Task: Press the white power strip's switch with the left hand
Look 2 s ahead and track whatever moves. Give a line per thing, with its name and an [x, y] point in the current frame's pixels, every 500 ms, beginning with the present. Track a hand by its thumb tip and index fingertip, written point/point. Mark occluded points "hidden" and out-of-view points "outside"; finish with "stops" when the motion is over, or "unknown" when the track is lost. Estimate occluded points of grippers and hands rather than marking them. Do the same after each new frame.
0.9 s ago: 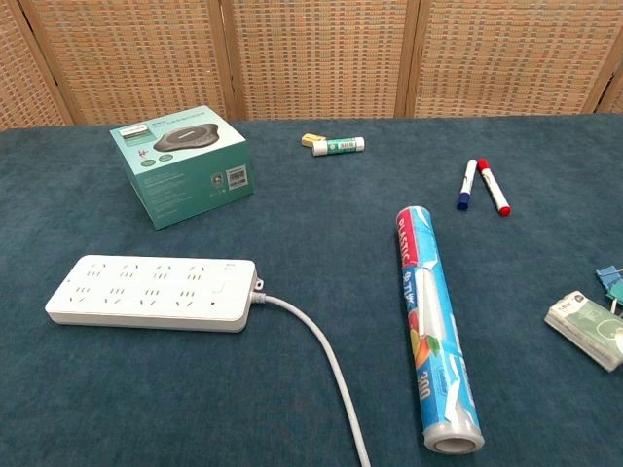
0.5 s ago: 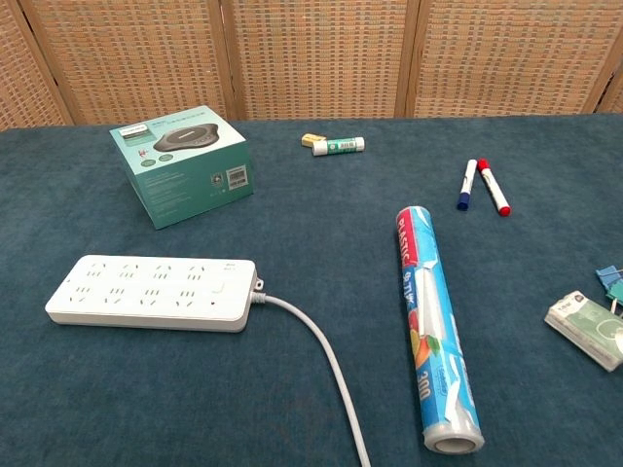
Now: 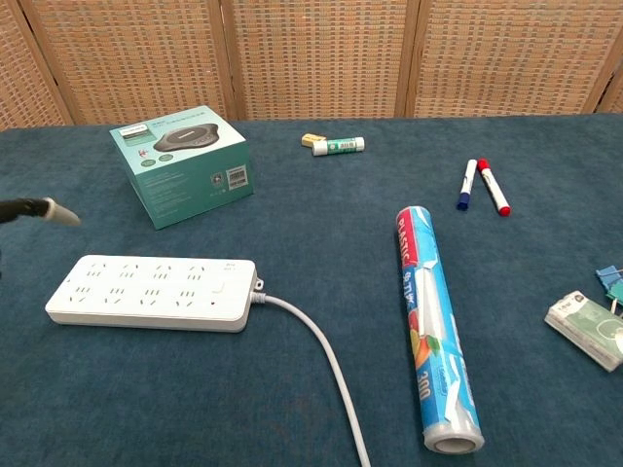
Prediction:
left robot hand: [0, 253]/[78, 222] [135, 275]/[190, 263] [156, 292]/[208, 283] [166, 297]/[215, 287] [153, 271]/[204, 264]

